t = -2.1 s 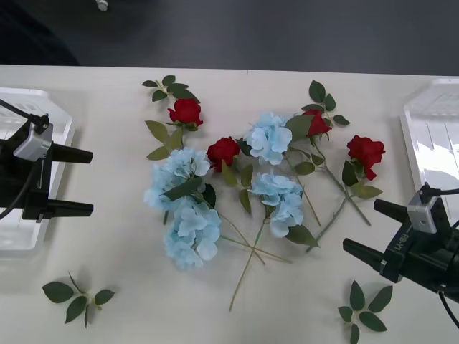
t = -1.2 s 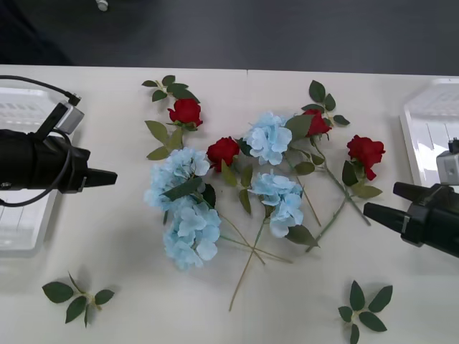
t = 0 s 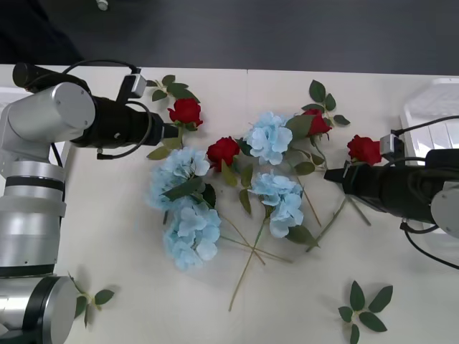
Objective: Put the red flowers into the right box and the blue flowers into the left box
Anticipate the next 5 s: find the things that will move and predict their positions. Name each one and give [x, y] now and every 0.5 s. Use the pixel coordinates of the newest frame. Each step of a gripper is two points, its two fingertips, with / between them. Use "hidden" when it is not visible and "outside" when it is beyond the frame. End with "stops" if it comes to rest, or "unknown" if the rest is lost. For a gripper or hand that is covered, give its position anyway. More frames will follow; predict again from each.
red rose: [177, 140] [177, 140] [177, 140] [177, 140] [179, 138] [179, 118] [180, 98] [123, 88] [71, 90] [47, 134] [58, 144]
red rose: [356, 177] [356, 177] [356, 177] [356, 177] [357, 177] [362, 178] [366, 179] [384, 174] [409, 168] [450, 159] hidden
blue hydrangea: [186, 188] [186, 188] [186, 188] [186, 189] [187, 190] [188, 188] [190, 186] [193, 186] stops
robot's left gripper: [176, 132]/[144, 129] [195, 132]/[163, 129] [202, 131]/[170, 126] [207, 139]/[175, 131] [206, 142]/[181, 135] [200, 134]/[200, 134] [185, 104]/[185, 104] [131, 77]/[131, 77] [77, 90]/[76, 90] [54, 157]/[54, 157] [67, 157]/[67, 157]
robot's right gripper: [328, 175]/[357, 193] [339, 172]/[368, 196] [354, 159]/[382, 185] [349, 164]/[375, 192] [355, 173]/[380, 201] [353, 167]/[378, 195] [363, 178]/[369, 184] [367, 180]/[367, 180] [407, 167]/[407, 167] outside outside

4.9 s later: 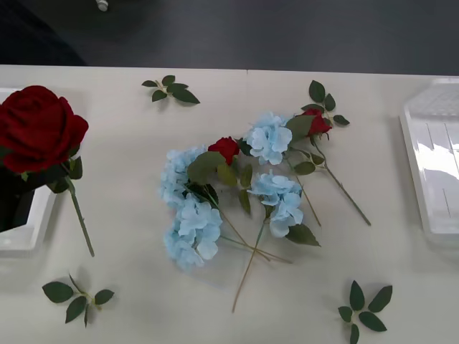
red rose: [47, 148] [103, 129] [154, 115] [187, 117] [228, 105] [229, 104] [231, 104] [232, 103] stops
white plastic box: [435, 156] [437, 168] [439, 177] stops
robot's left gripper: [64, 163]/[64, 162] [107, 142]/[107, 142] [163, 138]/[163, 138] [190, 140]/[190, 140] [235, 124]/[235, 124] stops
robot's right gripper: outside outside outside outside outside [388, 133]/[417, 114] [302, 183]/[330, 148] [232, 209]/[260, 172] [209, 202]/[238, 166] [194, 195]/[224, 159] [208, 178]/[212, 174]

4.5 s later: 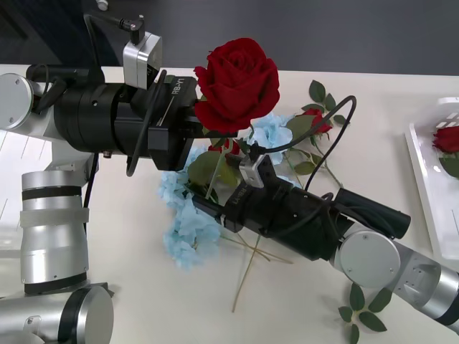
red rose: [232, 103] [235, 101] [237, 98] [265, 93] [394, 80] hidden hidden hidden hidden hidden hidden
robot's left gripper: [236, 124]/[236, 124] [236, 124]/[236, 124] [233, 137]/[239, 112] [228, 154]/[243, 99] [228, 155]/[242, 100] [246, 137]/[243, 103] [295, 171]/[267, 153] [299, 179]/[256, 175] [243, 159]/[202, 178] [236, 165]/[198, 186] [234, 175]/[196, 193]
robot's right gripper: [194, 195]/[224, 159] [208, 178]/[212, 174] [211, 174]/[211, 174] [221, 167]/[221, 166] [334, 149]/[334, 148] outside outside outside outside outside [430, 180]/outside

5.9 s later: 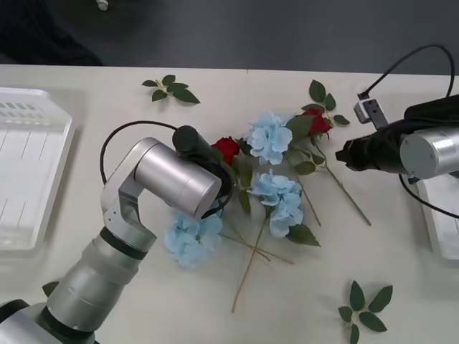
red rose: [320, 153] [320, 153] [320, 153] [320, 153] [320, 153] [349, 148] [386, 141] hidden hidden hidden hidden
blue hydrangea: [197, 186] [199, 183] [200, 174] [190, 146] [143, 129] [95, 132] [75, 141] [123, 147] [142, 148] stops
blue hydrangea: [202, 232] [203, 230] [204, 227] [188, 205] [151, 185] [116, 185] [99, 192] [120, 198] [129, 200] stops
robot's left gripper: [230, 182]/[194, 196] [223, 182]/[194, 194] [212, 184]/[212, 184] [203, 158]/[203, 159] [165, 135]/[164, 135] [68, 145]/[68, 145] [84, 137]/[66, 150] [145, 142]/[105, 163] [163, 137]/[125, 156] [163, 151]/[123, 162] [163, 147]/[125, 155]
robot's right gripper: [339, 155]/[365, 147] [321, 150]/[345, 143] [309, 146]/[332, 138] [306, 149]/[326, 142] [315, 146]/[316, 146] [332, 143]/[332, 143] [404, 140]/[404, 140] outside outside outside outside

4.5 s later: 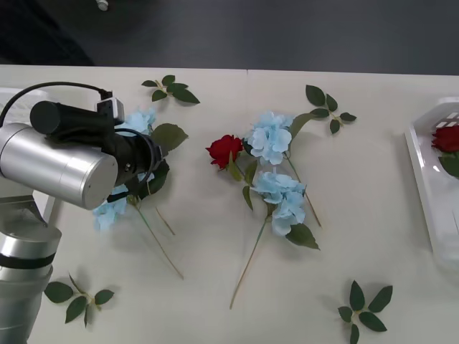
blue hydrangea: [142, 148] [142, 148] [142, 148] [142, 148] [159, 143] [166, 120] [104, 111] [41, 101] hidden hidden [1, 136]
robot's left gripper: [163, 151]/[123, 162] [163, 147]/[125, 155] [164, 144]/[128, 153] [166, 149]/[131, 156] [161, 154]/[155, 155] [164, 131]/[164, 131] [132, 105]/[132, 106] [15, 122]/[15, 122] outside outside outside
robot's right gripper: outside outside outside outside outside [371, 125]/[387, 120] [308, 150]/[325, 145] [290, 168]/[305, 162] [285, 172]/[299, 164] [287, 166]/[302, 158] [275, 164]/[299, 153]

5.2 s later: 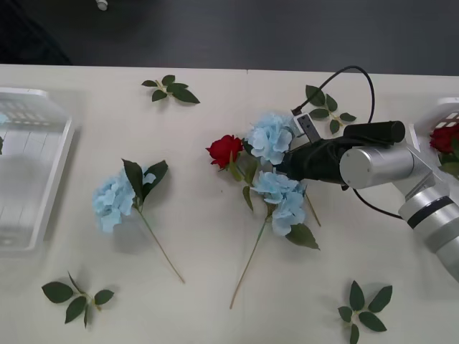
blue hydrangea: [1, 136] [7, 141] [9, 144] stops
blue hydrangea: [277, 147] [277, 147] [272, 151] [293, 129] [333, 99] [323, 104] [278, 120] [253, 136] [237, 141] [214, 126] [194, 120]
robot's left gripper: outside outside [22, 143]/outside [67, 146]/[42, 180] [118, 162]/[93, 200] [123, 155]/[91, 183] [113, 143]/[91, 152] [136, 176]/[125, 153] [141, 195]/[142, 156] [176, 212]/[178, 166] [212, 208]/[209, 165]
robot's right gripper: [274, 164]/[298, 152] [275, 168]/[293, 158] [279, 169]/[279, 168] [302, 148]/[302, 148] [350, 99]/[351, 99] [326, 140]/[326, 140] [279, 144]/[279, 144] [252, 141]/[253, 140] [244, 153]/[244, 153] [218, 153]/[218, 153] [206, 145]/[206, 144]

